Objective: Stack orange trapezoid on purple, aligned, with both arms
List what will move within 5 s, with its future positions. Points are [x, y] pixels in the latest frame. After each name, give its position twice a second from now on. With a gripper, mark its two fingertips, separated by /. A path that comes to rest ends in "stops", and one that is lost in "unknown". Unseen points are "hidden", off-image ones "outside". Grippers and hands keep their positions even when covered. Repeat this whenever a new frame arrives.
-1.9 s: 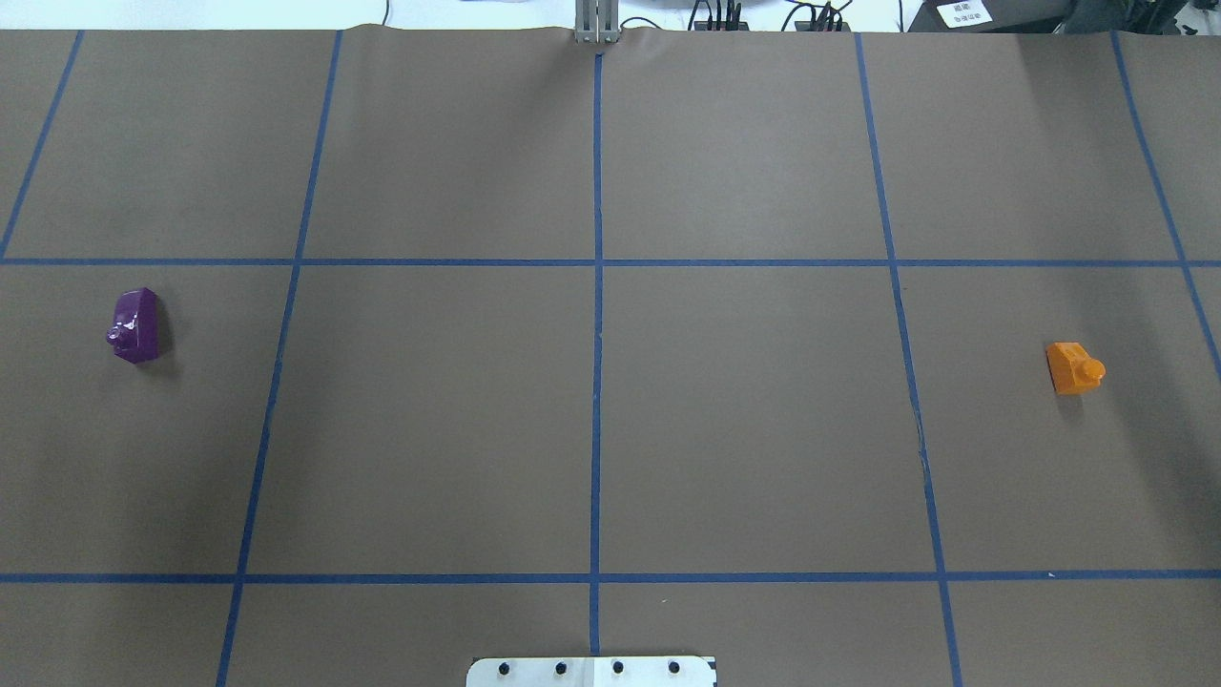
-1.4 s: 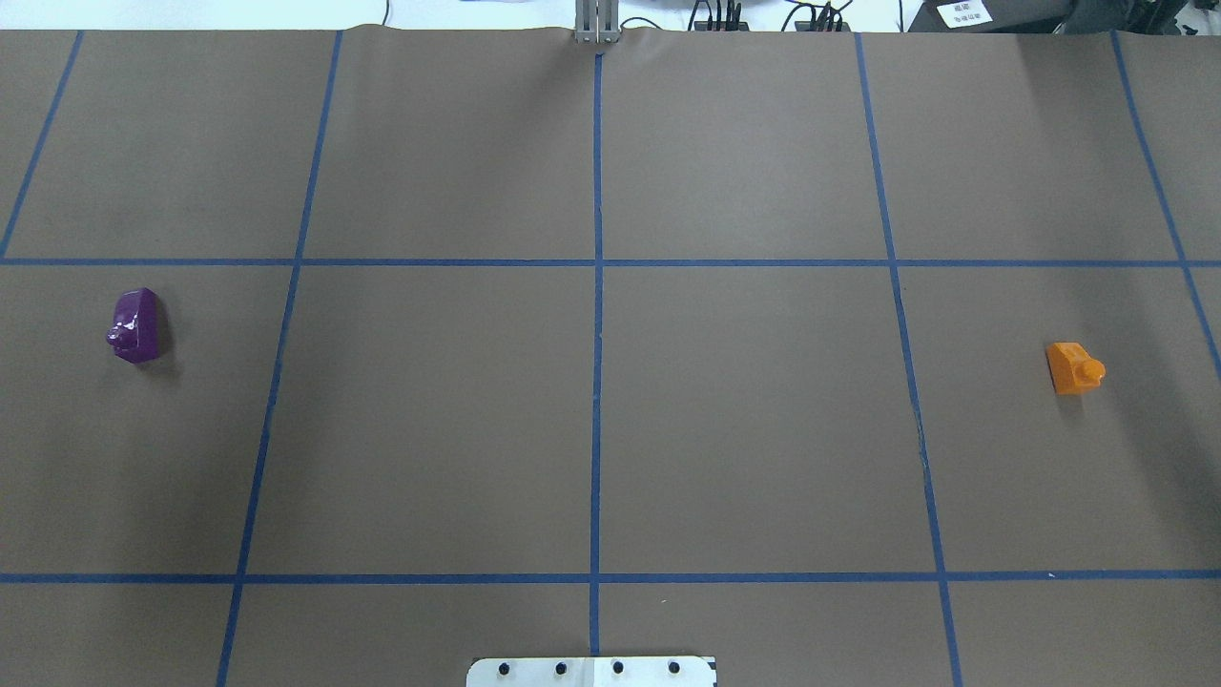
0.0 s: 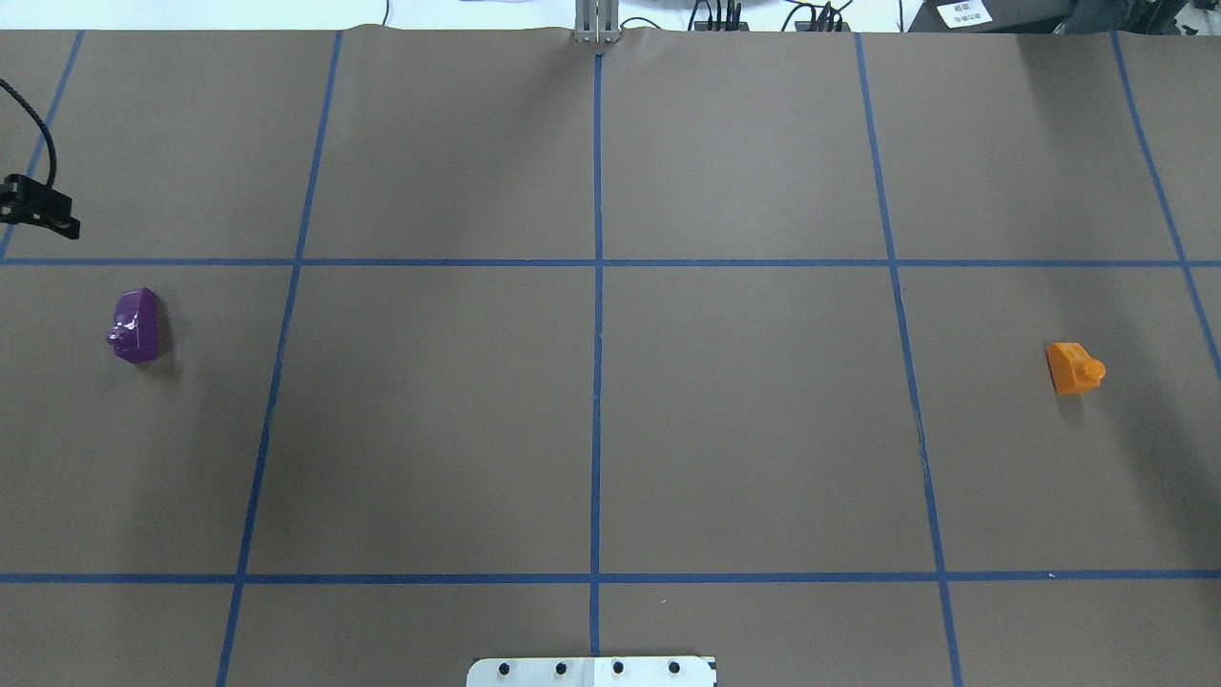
purple trapezoid block: [135, 324] [135, 324] [135, 324] [135, 324] [135, 324] [135, 324] [142, 324] [177, 303] [317, 263] [482, 290] [577, 329]
robot's left gripper: outside/[68, 231] [51, 277]/[128, 268] [76, 302]/[150, 293] [85, 316]/[159, 308] [89, 325]/[162, 317] [103, 328]/[160, 321] [122, 329]/[157, 325] [154, 313]/[181, 310] [300, 252]/[328, 250] [481, 281]/[510, 284] [566, 328]/[593, 330]

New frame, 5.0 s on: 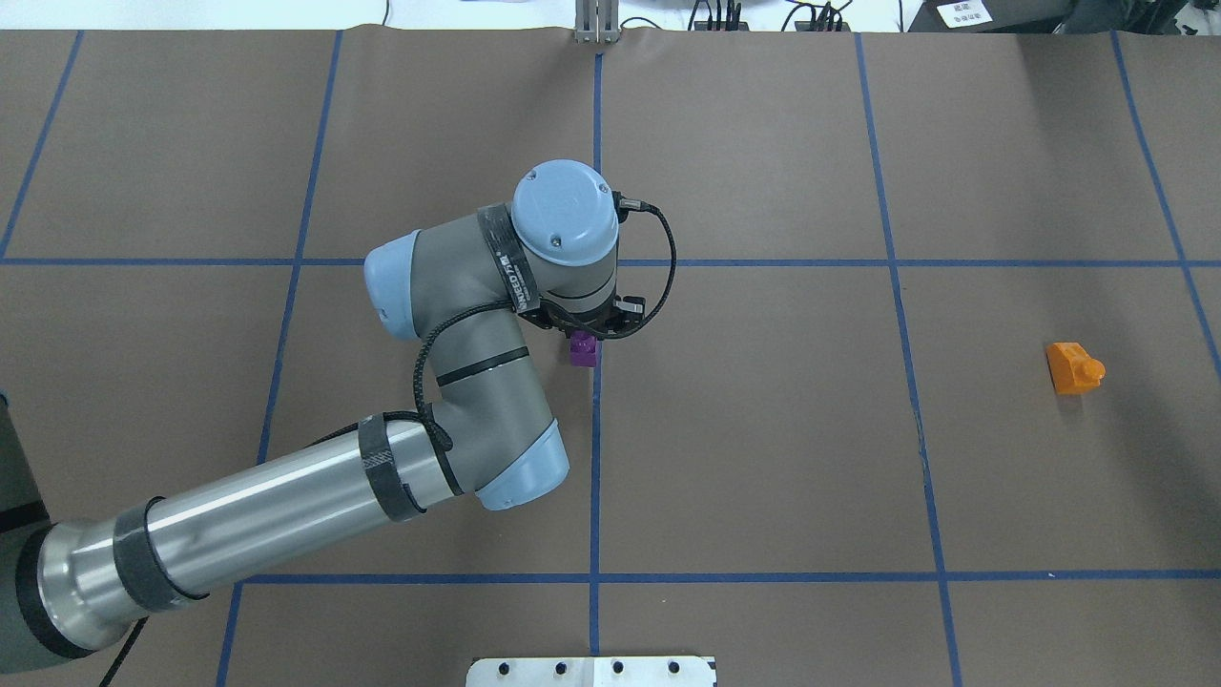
orange trapezoid block: [1074, 368] [1074, 368] [1074, 368] [1074, 368] [1074, 368] [1074, 368] [1074, 368] [1074, 368] [1065, 355] [1053, 340] [910, 266]
robot's left gripper: [569, 330]/[596, 332] [582, 341]/[610, 343] [566, 314]/[635, 318] [523, 230]/[600, 227] [432, 200]/[516, 202] [412, 204]/[495, 207] [404, 206]/[487, 211] [403, 207]/[486, 212] [401, 208]/[483, 213] [384, 210]/[466, 215] [285, 206]/[368, 218]
robot's right gripper: outside outside outside [1154, 221]/outside [1075, 318]/[1149, 327] [1054, 361]/[1124, 367] [1030, 369]/[1098, 372] [1038, 374]/[1098, 377] [1054, 380]/[1081, 382] [1028, 351]/[1053, 353] [861, 266]/[889, 267]

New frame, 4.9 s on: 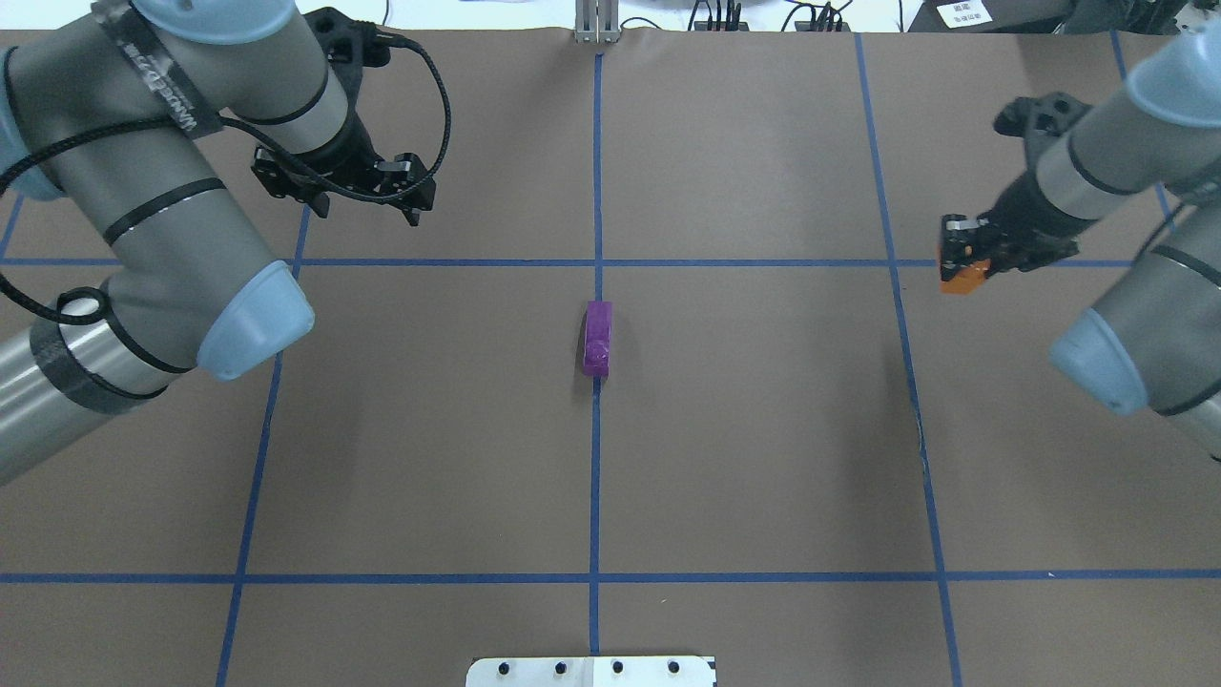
orange trapezoid block: [965, 267] [691, 260] [588, 270] [557, 285] [570, 303] [583, 321] [589, 329] [593, 335] stops
robot's left gripper: [312, 208]/[394, 218] [152, 189]/[234, 209] [89, 178]/[172, 202] stops
robot's right gripper: [906, 271]/[933, 273] [669, 268]/[698, 269] [545, 290]/[574, 292] [559, 311]/[586, 314] [577, 326]/[604, 330] [579, 336]/[605, 339] [585, 340]/[611, 344] [585, 347]/[611, 350] [585, 348]/[610, 351] [589, 350]/[614, 353] [568, 330]/[625, 338]

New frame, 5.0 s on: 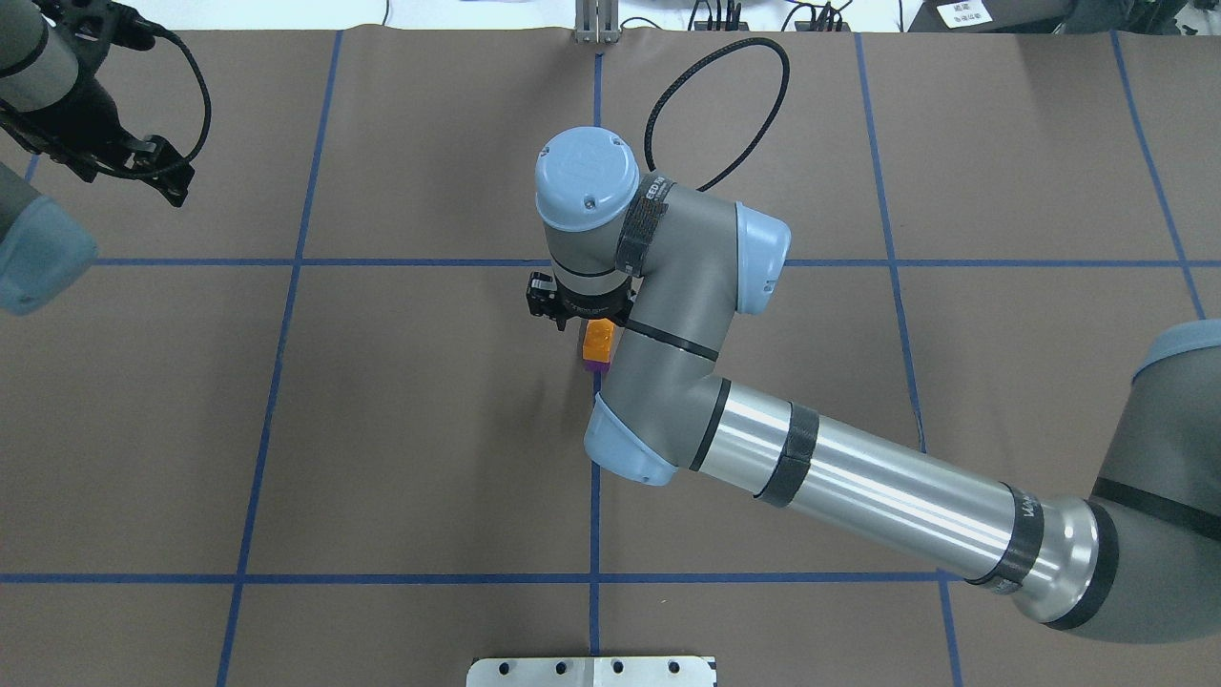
robot's left gripper: [95, 176]/[177, 200] [87, 168]/[169, 192] outside/[44, 188] outside outside outside outside outside outside stops
robot's right gripper: [565, 327]/[627, 336] [591, 250]/[668, 264] [873, 219]/[951, 213] [1157, 225]/outside outside outside outside outside outside outside outside

